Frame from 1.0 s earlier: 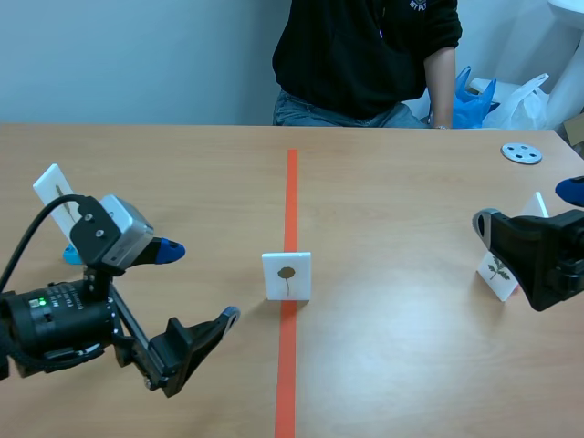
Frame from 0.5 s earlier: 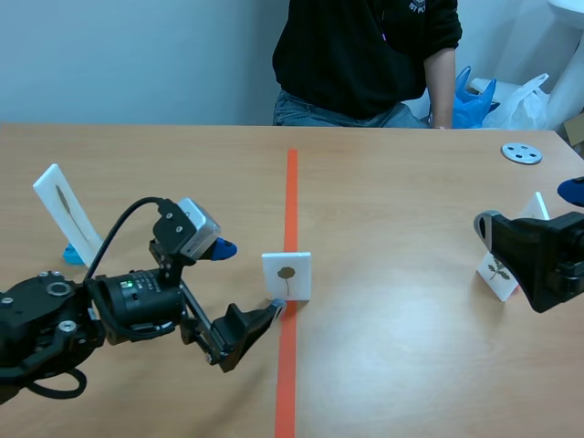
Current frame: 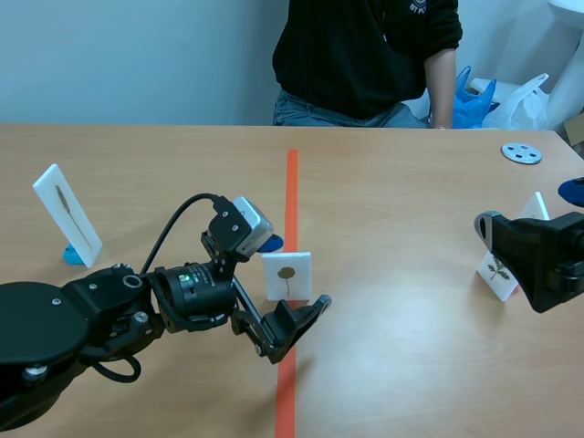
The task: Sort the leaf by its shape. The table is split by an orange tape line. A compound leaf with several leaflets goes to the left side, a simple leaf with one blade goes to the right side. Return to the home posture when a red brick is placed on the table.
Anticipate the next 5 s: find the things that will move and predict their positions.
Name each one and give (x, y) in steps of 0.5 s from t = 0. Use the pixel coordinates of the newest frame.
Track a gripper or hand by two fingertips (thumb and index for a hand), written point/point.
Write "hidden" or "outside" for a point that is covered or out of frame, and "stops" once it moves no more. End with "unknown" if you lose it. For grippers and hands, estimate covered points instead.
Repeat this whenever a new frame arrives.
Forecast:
white card with round leaf picture: (287, 276) (287, 276) (287, 276) (288, 277) (271, 266) (172, 248) (136, 255) (100, 262) (71, 268) (73, 272) (73, 273)
red and green brick flower: hidden hidden hidden hidden hidden hidden hidden hidden (485, 111) (472, 128) hidden
hand on the right: outside outside outside outside (439, 128)/(449, 137) outside outside outside (486, 103)/(485, 99) (465, 123)/(478, 126) outside
robot's left gripper: (277, 243)/(320, 292) (269, 250)/(312, 296) (282, 254)/(308, 280) (292, 264)/(293, 265) (276, 253)/(277, 254) (174, 231)/(175, 231) (84, 221)/(86, 221) (56, 250)/(57, 250) (60, 259)/(61, 258) (42, 258)/(70, 252) (38, 207)/(109, 198)

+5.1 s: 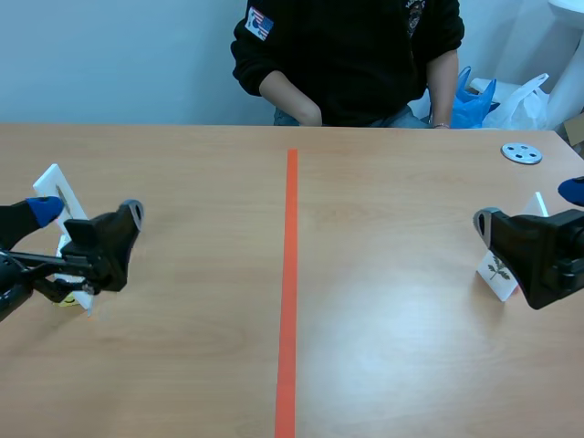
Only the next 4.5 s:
red and green brick flower: hidden hidden (381, 85) (362, 124) (331, 190) (301, 256) (288, 282) stops
hand on the left: outside outside (381, 73)/(375, 104) (357, 104)/(346, 135) (316, 156)/(298, 188) (275, 208)/(250, 240) (295, 177)/(270, 189) (333, 126)/(315, 125) (335, 128)/(323, 136) (335, 128)/(324, 135)
robot's left gripper: (53, 202)/(125, 200) (111, 183)/(186, 226) (112, 211)/(186, 254) stops

